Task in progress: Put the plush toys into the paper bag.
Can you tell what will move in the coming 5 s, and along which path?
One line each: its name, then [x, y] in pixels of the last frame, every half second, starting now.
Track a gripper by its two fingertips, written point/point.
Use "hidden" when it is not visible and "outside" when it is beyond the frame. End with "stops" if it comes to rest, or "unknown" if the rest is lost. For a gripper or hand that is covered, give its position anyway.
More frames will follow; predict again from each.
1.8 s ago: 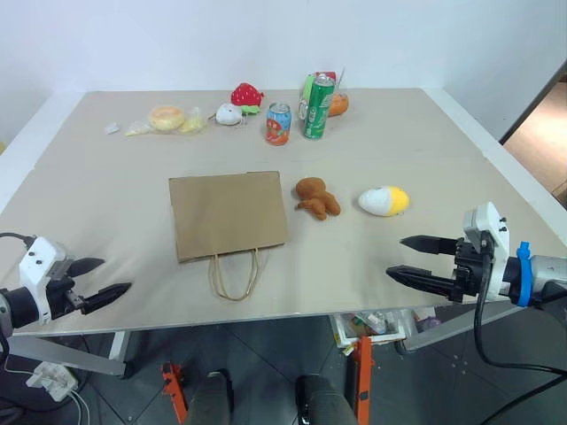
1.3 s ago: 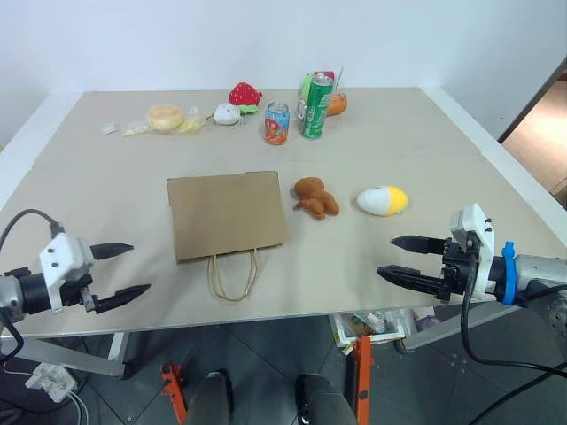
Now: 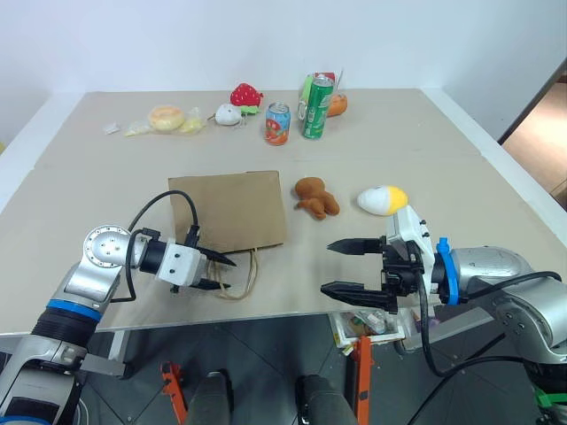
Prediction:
brown paper bag: [229, 215] [233, 211] [239, 203] [244, 201] [242, 199] [239, 197] [240, 196] [245, 195] [241, 206] [237, 215] [238, 215]
left gripper: [237, 266]/[231, 286] [251, 243]/[251, 248] [276, 208]/[276, 212] [279, 188]/[278, 191] [275, 170]/[274, 174] [268, 157]/[267, 162] [268, 135]/[267, 139] [276, 139]/[275, 142] [281, 157]/[280, 161] [282, 167]/[281, 171] [283, 177]/[282, 181]
right gripper: [326, 247]/[320, 289] [325, 246]/[319, 287] [302, 231]/[298, 242] [273, 218]/[271, 224] [255, 206]/[254, 210] [245, 200]/[243, 203] [240, 204]/[238, 208] [241, 206]/[240, 210] [253, 205]/[251, 209] [291, 201]/[285, 209] [344, 195]/[330, 208]

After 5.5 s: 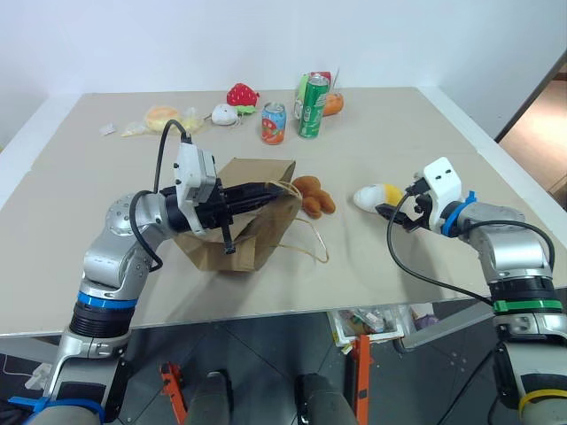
white and yellow egg-shaped plush: [379, 199] [378, 199] [376, 199] [357, 204] [309, 214] [261, 225] [240, 225] [230, 228] stops
brown plush toy: [314, 197] [314, 197] [314, 197] [314, 197] [314, 197] [314, 197] [314, 197] hidden [314, 197] [312, 196] [321, 182]
left gripper: [284, 187]/[283, 190] [274, 196]/[273, 200] [270, 190]/[269, 195] [271, 186]/[270, 190] [273, 185]/[272, 190] stops
right gripper: [396, 188]/[375, 208] [385, 187]/[366, 209] [378, 190]/[366, 208] [359, 197]/[350, 211] [310, 208]/[303, 221] [261, 219]/[256, 231] [253, 213]/[242, 230] [276, 196]/[259, 219] [312, 185]/[292, 204] [316, 186]/[304, 199] [323, 178]/[317, 185]

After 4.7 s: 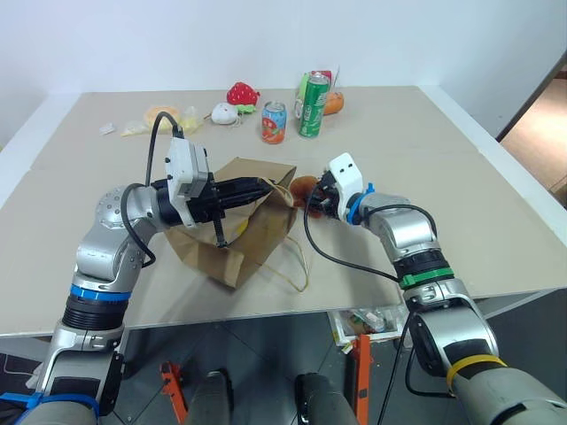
brown paper bag: [233, 221] [236, 220] [236, 219] [235, 219] [234, 217] [232, 217] [231, 217] [233, 217] [241, 213] [263, 206] [278, 206]
white and yellow egg-shaped plush: [229, 228] [229, 228] [229, 228] [229, 228] [229, 225] [230, 224] [233, 223] [235, 223] [244, 222] [259, 220] hidden
brown plush toy: [311, 196] [327, 174] [297, 223] [269, 223] [259, 220] [260, 220] [262, 216] [263, 216] [269, 204] [287, 183] [296, 183]
left gripper: [274, 182]/[273, 187] [275, 182]/[274, 186] [274, 182]/[273, 186] [274, 182]/[274, 186] [275, 182]/[274, 186] [272, 172]/[271, 177] [269, 160]/[268, 164] [271, 159]/[270, 163] [266, 139]/[266, 143] [256, 124]/[255, 128] [254, 142]/[255, 144]
right gripper: [310, 189]/[302, 200] [331, 171]/[327, 175] [305, 218]/[302, 225] [274, 216]/[271, 223] [265, 206]/[251, 226] [295, 202]/[277, 228] [315, 224]/[298, 246] [302, 236]/[292, 248] [302, 213]/[300, 217] [306, 172]/[305, 176] [314, 166]/[303, 173]

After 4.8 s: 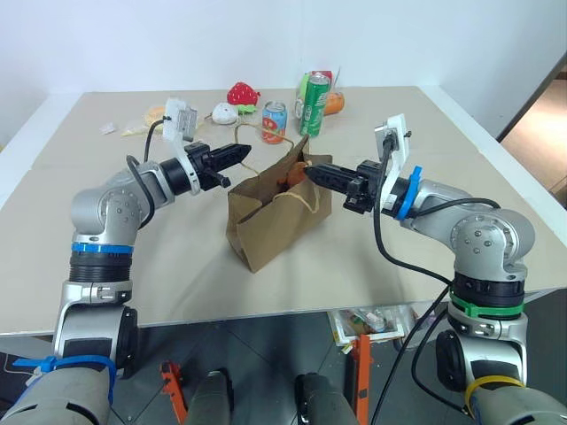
brown paper bag: [277, 206] [279, 206] [280, 207] [280, 207] [281, 207] [282, 207] [284, 209] [286, 208] [293, 210] [292, 216] [281, 226]
brown plush toy: [295, 181] [299, 188] [299, 196] [299, 196] [299, 196] [301, 196] hidden hidden hidden hidden hidden
left gripper: [252, 146]/[251, 149] [258, 135]/[262, 137] [242, 135]/[255, 139] [229, 170]/[238, 191] [217, 205]/[221, 243] [222, 207]/[228, 244] [247, 208]/[253, 245] [262, 197]/[274, 234] [264, 211]/[270, 226] [258, 218]/[261, 228] [243, 218]/[248, 241]
right gripper: [305, 168]/[303, 171] [327, 163]/[303, 175] [339, 158]/[322, 172] [334, 199]/[324, 208] [328, 240]/[325, 244] [303, 241]/[301, 244] [276, 219]/[275, 222] [270, 218]/[269, 221] [275, 217]/[273, 220] [295, 218]/[294, 221] [328, 226]/[326, 230]

